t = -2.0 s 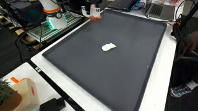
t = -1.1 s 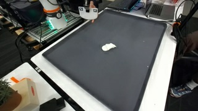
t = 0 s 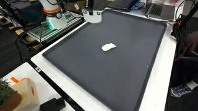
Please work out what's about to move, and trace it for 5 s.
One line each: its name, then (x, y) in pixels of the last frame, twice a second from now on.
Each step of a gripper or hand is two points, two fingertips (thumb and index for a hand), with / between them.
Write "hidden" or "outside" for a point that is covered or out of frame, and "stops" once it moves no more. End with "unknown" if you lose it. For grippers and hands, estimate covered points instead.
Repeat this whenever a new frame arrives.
white plastic dough scraper: (92, 16) (101, 22) (103, 25) (109, 29) (111, 32) (109, 36) (110, 38) (110, 39) (110, 39) (111, 39) (114, 41)
gripper: (91, 15)/(91, 15) (100, 20)/(100, 20) (101, 23)/(102, 23) (107, 28)/(108, 27) (109, 31)/(110, 31) (108, 34)/(108, 33) (109, 37)/(109, 37) (109, 37)/(109, 37) (108, 37)/(108, 37) (110, 38)/(111, 38) (112, 39)/(113, 39)

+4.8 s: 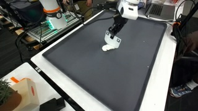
white plastic dough scraper: (113, 40) (117, 42) (122, 44) (121, 37) (121, 27) (121, 20) (110, 16) (96, 10) hidden hidden hidden
white dough: (109, 47) (111, 47) (115, 48) stops
human hand on the right: (87, 4)/(89, 6) (87, 4)/(89, 6) (87, 4)/(89, 6) (87, 2)/(88, 5) (86, 6)/(88, 9) (85, 8)/(87, 11) (87, 6)/(87, 11) (91, 5)/(89, 12) outside outside outside
gripper: (111, 39)/(112, 38) (115, 40)/(115, 40) (122, 44)/(122, 43) (118, 36)/(119, 36) (122, 21)/(122, 21) (120, 18)/(120, 18) (101, 18)/(102, 18) (86, 4)/(86, 4) (87, 11)/(89, 5) (95, 17)/(100, 9) (97, 17)/(102, 10)

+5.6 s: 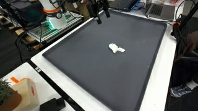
gripper: (101, 24)/(109, 18) (101, 28)/(111, 21) (100, 26)/(109, 20) (100, 26)/(110, 19) (102, 25)/(111, 19) (102, 25)/(111, 19) (100, 27)/(110, 21) (102, 28)/(111, 22) (104, 32)/(113, 26) (106, 37)/(114, 32) (107, 39)/(116, 34)

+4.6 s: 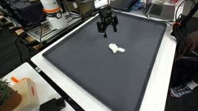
gripper: (106, 38)/(115, 33) (107, 39)/(116, 34) (108, 44)/(117, 38) (107, 47)/(117, 42) (108, 46)/(118, 40) (108, 43)/(117, 37) (109, 41)/(117, 36) (110, 47)/(119, 41) (109, 45)/(118, 39) (109, 44)/(119, 37) (110, 42)/(119, 34)

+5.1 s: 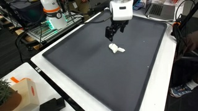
human hand on the left: outside (67, 1)/(67, 4) outside outside (69, 2)/(70, 5) (70, 3)/(71, 7) (70, 3)/(71, 7) (72, 2)/(73, 6) (74, 1)/(75, 3) (75, 0)/(76, 2) outside
gripper: (110, 42)/(120, 34) (113, 47)/(123, 39) (114, 49)/(124, 42) (114, 49)/(123, 42) (117, 43)/(125, 35) (118, 49)/(124, 43) (117, 51)/(123, 45) (118, 52)/(123, 46) (122, 50)/(126, 44) (127, 47)/(129, 42) (117, 47)/(124, 41)

